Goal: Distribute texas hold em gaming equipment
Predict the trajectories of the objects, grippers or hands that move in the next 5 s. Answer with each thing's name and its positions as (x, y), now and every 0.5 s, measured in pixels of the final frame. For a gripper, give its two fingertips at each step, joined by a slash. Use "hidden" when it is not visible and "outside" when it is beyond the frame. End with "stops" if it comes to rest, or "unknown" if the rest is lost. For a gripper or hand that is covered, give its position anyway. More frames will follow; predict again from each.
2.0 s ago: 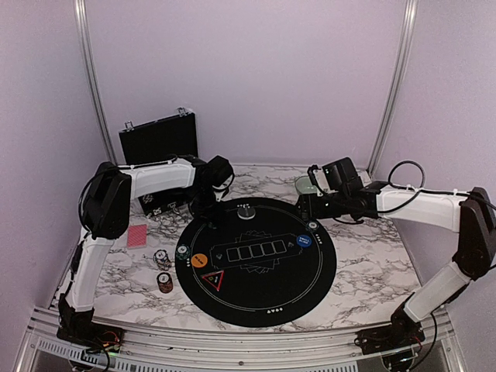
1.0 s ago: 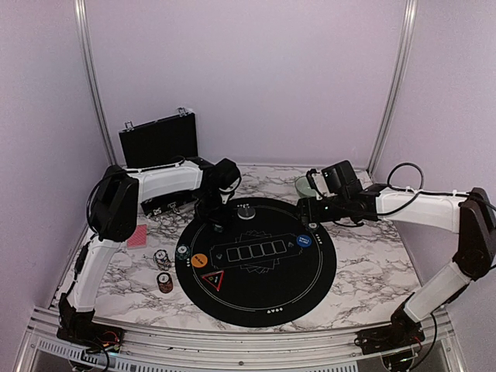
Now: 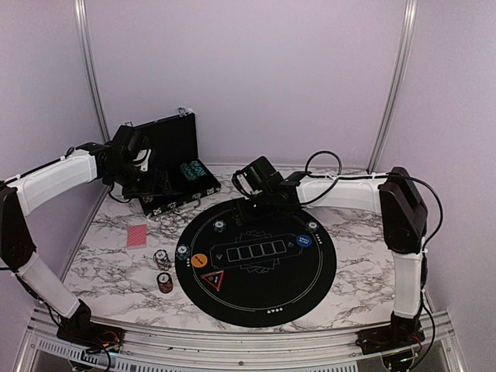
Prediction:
left gripper: (170, 193)/(167, 182) (160, 198)/(157, 188) stops
right gripper: (236, 225)/(236, 213) (217, 231)/(219, 220) (216, 233)/(219, 222) (217, 234)/(220, 222) (218, 233)/(220, 222) (218, 232)/(220, 222) (221, 224)/(223, 215) (229, 216)/(231, 207) (235, 211)/(237, 202) (242, 209)/(243, 200) (249, 207)/(251, 199)

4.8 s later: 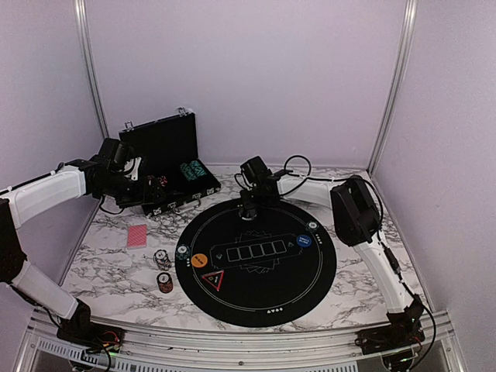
left gripper: (163, 202)/(159, 191) (163, 202)/(159, 191) (163, 202)/(159, 191) (163, 202)/(159, 191) (163, 202)/(159, 191) (163, 202)/(159, 191) (163, 203)/(159, 192) (165, 221)/(162, 209) (167, 239)/(165, 226) (169, 252)/(167, 239) (170, 261)/(169, 248)
right gripper: (246, 208)/(248, 199) (252, 207)/(253, 198) (253, 207)/(254, 198) (253, 207)/(255, 198) (253, 207)/(255, 198) (253, 205)/(253, 194) (251, 201)/(250, 190) (254, 198)/(252, 187) (257, 196)/(254, 184) (259, 196)/(256, 183) (261, 198)/(258, 186)

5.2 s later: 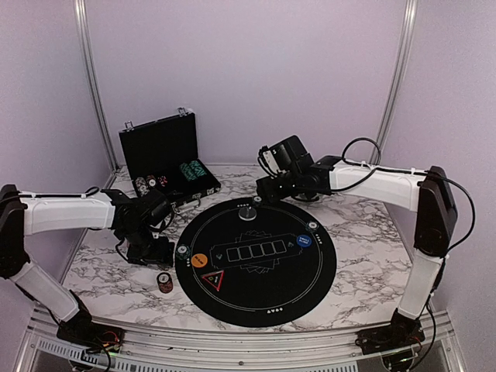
left gripper: (171, 264)/(169, 251) (170, 264)/(167, 252) (170, 263)/(163, 253) (170, 262)/(160, 254) stops

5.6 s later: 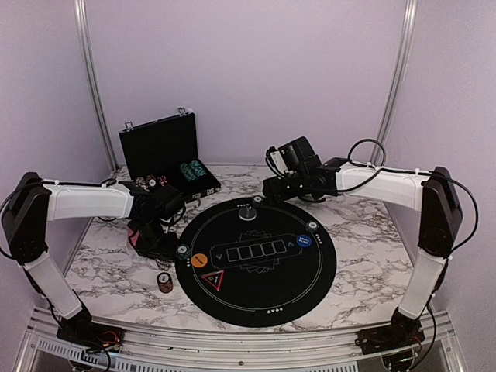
black and white poker chip stack: (161, 257) (161, 257) (161, 257) (161, 257) (161, 257) (161, 257) (161, 257) (161, 256) (160, 252) (171, 242) (204, 235)
left gripper: (172, 259)/(157, 253) (172, 255)/(156, 250) (171, 255)/(155, 250) (170, 257)/(155, 252) (169, 258)/(155, 254) (168, 259)/(155, 254) (167, 259)/(155, 254) (167, 259)/(155, 254) (167, 254)/(154, 250) (177, 243)/(164, 239) (210, 237)/(199, 233)
right gripper: (267, 200)/(264, 188) (267, 200)/(264, 188) (267, 200)/(264, 188) (267, 200)/(264, 188) (267, 200)/(264, 188) (267, 200)/(264, 188) (267, 200)/(264, 188) (267, 200)/(264, 188) (268, 200)/(265, 188) (275, 201)/(271, 188) (291, 204)/(286, 192)

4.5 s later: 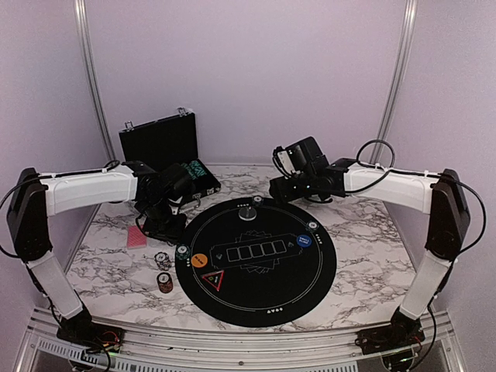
black and white poker chip stack: (171, 241) (207, 235) (234, 248) (235, 255) (235, 255) (236, 255) (236, 255) (236, 254) (236, 254) (236, 254) hidden
left gripper: (177, 243)/(165, 239) (212, 236)/(201, 233) (240, 250)/(230, 245) (241, 257)/(231, 252) (241, 258)/(230, 251) (229, 248)/(218, 240) (202, 229)/(195, 219) (176, 210)/(172, 199) (159, 203)/(156, 191) (155, 205)/(152, 193) (154, 205)/(151, 193)
right gripper: (275, 201)/(271, 188) (292, 205)/(287, 192) (303, 208)/(298, 194) (304, 207)/(299, 194) (305, 208)/(300, 195) (296, 213)/(292, 200) (278, 224)/(274, 210) (260, 234)/(257, 220) (242, 245)/(241, 232) (232, 255)/(234, 243) (232, 260)/(235, 248)

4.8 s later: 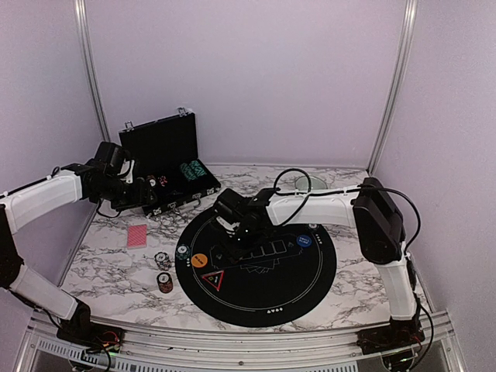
right gripper: (231, 260)/(235, 247) (233, 260)/(236, 248) (234, 260)/(236, 249) (234, 260)/(237, 250) (235, 260)/(238, 250) (245, 258)/(246, 248) (262, 257)/(263, 247) (281, 261)/(281, 251) (298, 261)/(297, 251) (311, 258)/(308, 248) (318, 254)/(316, 245)

